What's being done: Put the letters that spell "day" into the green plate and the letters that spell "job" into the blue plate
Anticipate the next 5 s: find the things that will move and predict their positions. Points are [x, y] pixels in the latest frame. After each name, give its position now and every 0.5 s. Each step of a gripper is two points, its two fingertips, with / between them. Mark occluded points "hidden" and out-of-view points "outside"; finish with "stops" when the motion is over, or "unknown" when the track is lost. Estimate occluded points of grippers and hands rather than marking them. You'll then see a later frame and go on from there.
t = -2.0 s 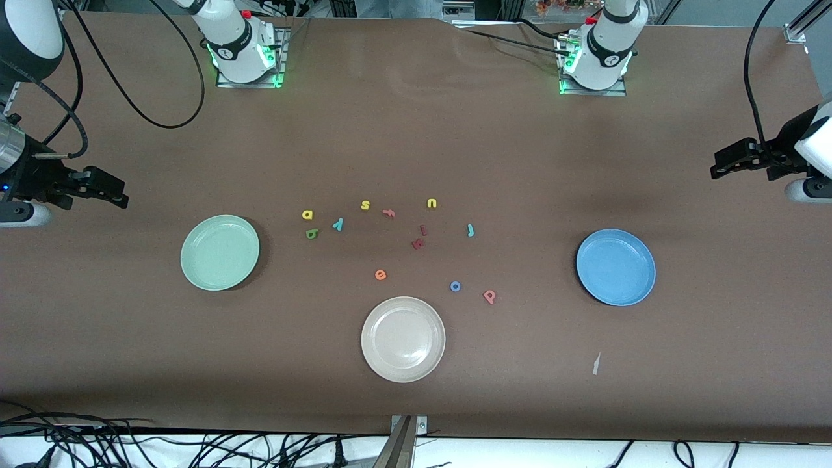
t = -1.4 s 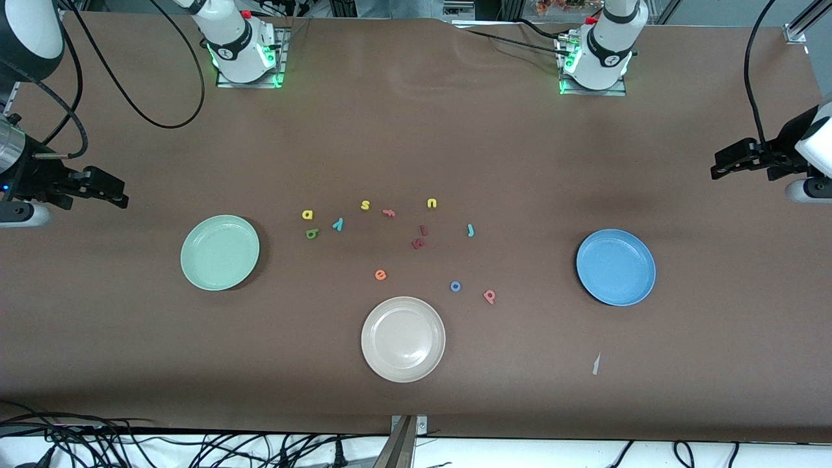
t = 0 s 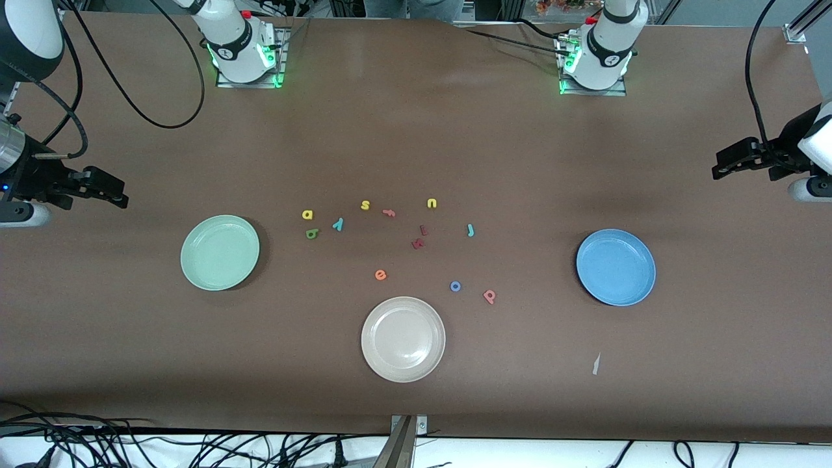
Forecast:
robot's left gripper: [715, 173]/[767, 174] [713, 173]/[766, 174] [645, 175]/[693, 184] [554, 202]/[595, 216] [489, 226]/[527, 232] [465, 220]/[500, 222] [457, 220]/[490, 219] [453, 230]/[483, 227] [461, 230]/[471, 229] [467, 230]/[471, 230] [514, 256]/[518, 256]
robot's right gripper: [73, 205]/[124, 203] [73, 205]/[124, 203] [73, 205]/[124, 203] [73, 205]/[124, 203] [71, 207]/[121, 206] [101, 212]/[150, 209] [177, 231]/[222, 226] [230, 246]/[271, 245] [269, 229]/[305, 229] [282, 217]/[313, 216] [290, 216]/[319, 215]

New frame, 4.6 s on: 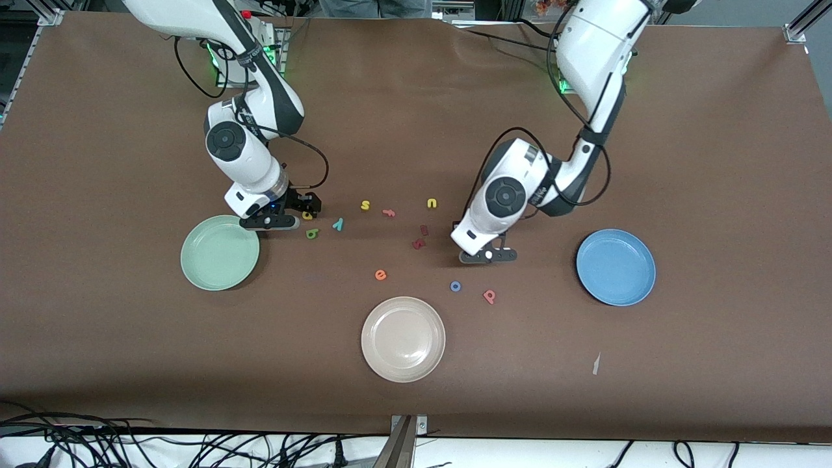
yellow letter a: [307, 214] [307, 214] hidden hidden hidden hidden hidden [220, 241] stops
robot's left gripper: [470, 231]/[474, 231] [524, 260]/[528, 261] [609, 275]/[613, 277] [602, 269]/[627, 275] [525, 268]/[559, 259] [489, 297]/[519, 282] [496, 305]/[525, 289] [490, 302]/[517, 283] [477, 300]/[503, 280] [480, 298]/[499, 284] [484, 295]/[492, 289]
robot's right gripper: [283, 216]/[313, 215] [291, 217]/[319, 216] [296, 218]/[319, 217] [304, 218]/[314, 217] [288, 217]/[298, 216] [220, 235]/[232, 232] [218, 239]/[242, 235] [283, 238]/[306, 238] [300, 238]/[322, 239] [304, 238]/[319, 238] [307, 237]/[316, 238]

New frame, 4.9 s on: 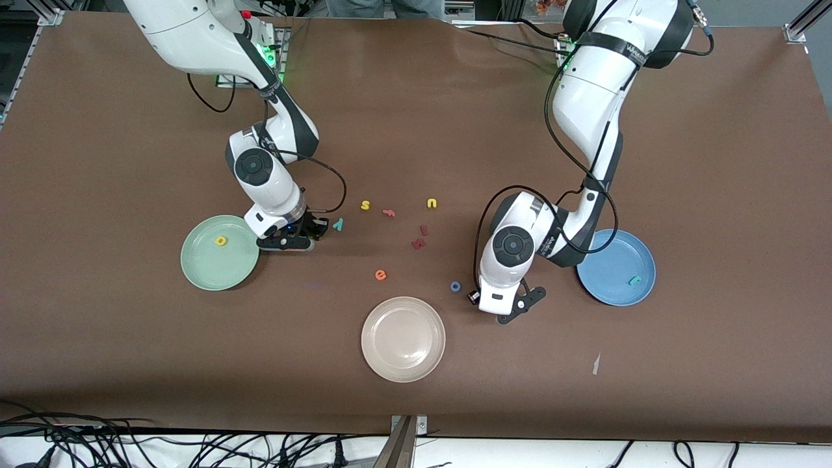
teal letter y: [338, 224] [338, 224] [338, 224] [338, 224] [338, 224] [338, 224] hidden hidden [237, 263] stops
robot's left gripper: [484, 295]/[492, 289] [507, 297]/[516, 293] [564, 276]/[575, 274] [602, 268]/[613, 269] [552, 265]/[584, 264] [494, 276]/[530, 273] [454, 287]/[489, 286] [440, 288]/[474, 289] [443, 288]/[476, 288] [445, 287]/[472, 287] [445, 285]/[462, 286]
robot's right gripper: [307, 237]/[316, 238] [277, 242]/[287, 241] [222, 252]/[234, 249] [253, 243]/[276, 243] [315, 223]/[337, 225] [331, 223]/[349, 226] [334, 226]/[342, 227] [295, 240]/[305, 240] [220, 251]/[232, 249] [204, 253]/[236, 249] [169, 230]/[207, 228]

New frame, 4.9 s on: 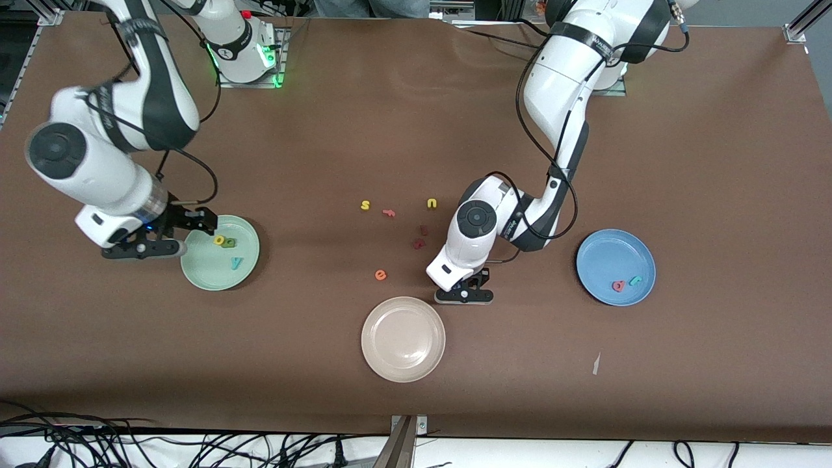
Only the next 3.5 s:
robot's left gripper: [445, 285]/[463, 286] [447, 285]/[457, 285] [488, 285]/[498, 287] [562, 270]/[573, 273] [603, 255]/[617, 259] [614, 246]/[655, 254] [630, 239]/[674, 247] [665, 201]/[715, 209]
robot's right gripper: [173, 234]/[210, 232] [144, 198]/[186, 194] [131, 177]/[175, 173] [123, 177]/[171, 173] [112, 179]/[161, 175] stops

